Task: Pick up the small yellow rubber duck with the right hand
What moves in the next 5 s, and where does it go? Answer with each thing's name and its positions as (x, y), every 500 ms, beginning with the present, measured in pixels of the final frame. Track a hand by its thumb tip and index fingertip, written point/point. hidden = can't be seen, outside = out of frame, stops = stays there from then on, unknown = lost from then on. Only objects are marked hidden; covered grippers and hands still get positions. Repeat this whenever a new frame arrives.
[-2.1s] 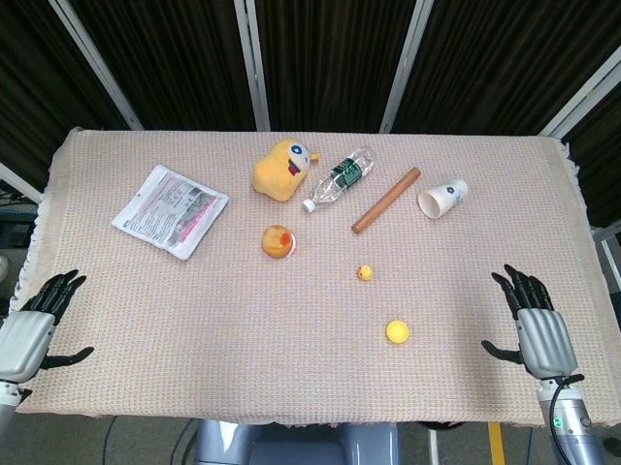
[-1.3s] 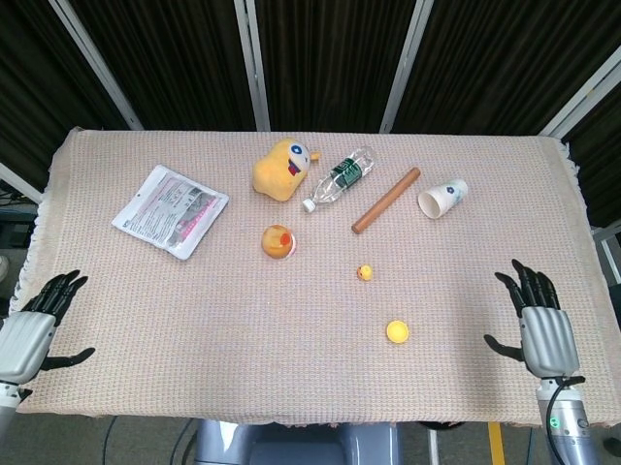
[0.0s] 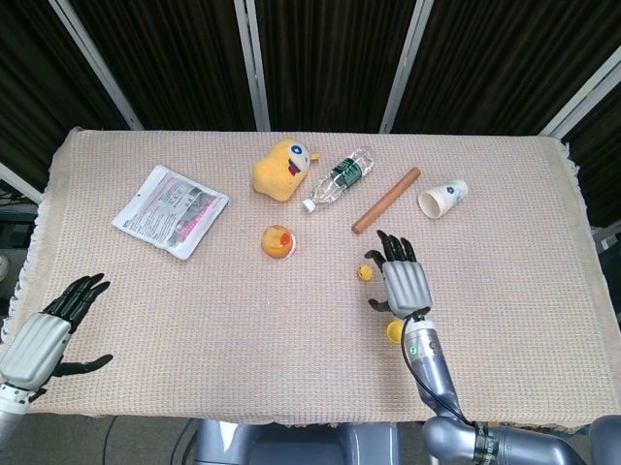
small yellow rubber duck: (365, 273) (365, 273) (365, 273) (365, 273) (365, 273) (365, 273) (366, 275) (376, 274) (396, 277) (404, 301) (386, 317)
left robot hand: (113, 357)/(110, 283) (116, 358)/(116, 285) (119, 360)/(120, 286) (120, 362)/(122, 288) (120, 362)/(122, 288) (121, 361)/(122, 287) (121, 360)/(122, 286) (120, 360)/(121, 285) (118, 359)/(118, 284) (115, 356)/(114, 282) (109, 351)/(104, 278)
right robot hand: (369, 300)/(365, 256) (366, 293)/(361, 252) (364, 289)/(360, 254) (363, 284)/(359, 256) (365, 282)/(363, 260) (365, 281)/(364, 263) (365, 283)/(365, 267) (375, 282)/(375, 265) (395, 286)/(396, 269) (404, 310)/(405, 293) (386, 326)/(386, 308)

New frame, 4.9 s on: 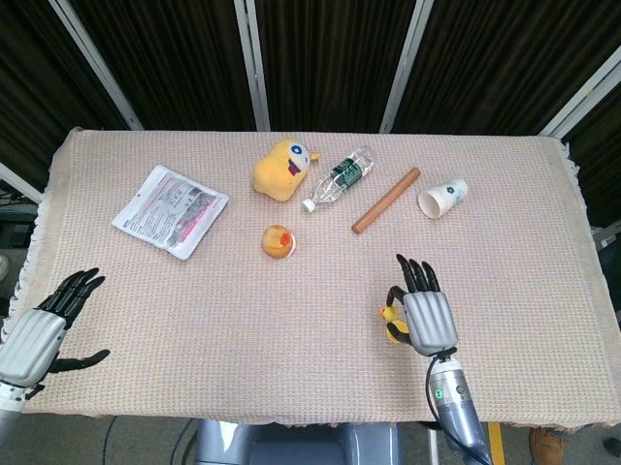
small yellow rubber duck: (388, 314) (377, 328) (368, 336) (364, 338) (374, 334) (376, 335) (377, 335) (378, 334) (384, 332) (390, 332) (393, 332)
right robot hand: (388, 324)/(388, 305) (378, 338)/(377, 320) (368, 346)/(368, 327) (364, 348)/(364, 330) (374, 344)/(373, 327) (377, 344)/(376, 327) (378, 344)/(377, 327) (379, 343)/(378, 325) (385, 341)/(384, 324) (391, 342)/(391, 324) (394, 340)/(394, 323)

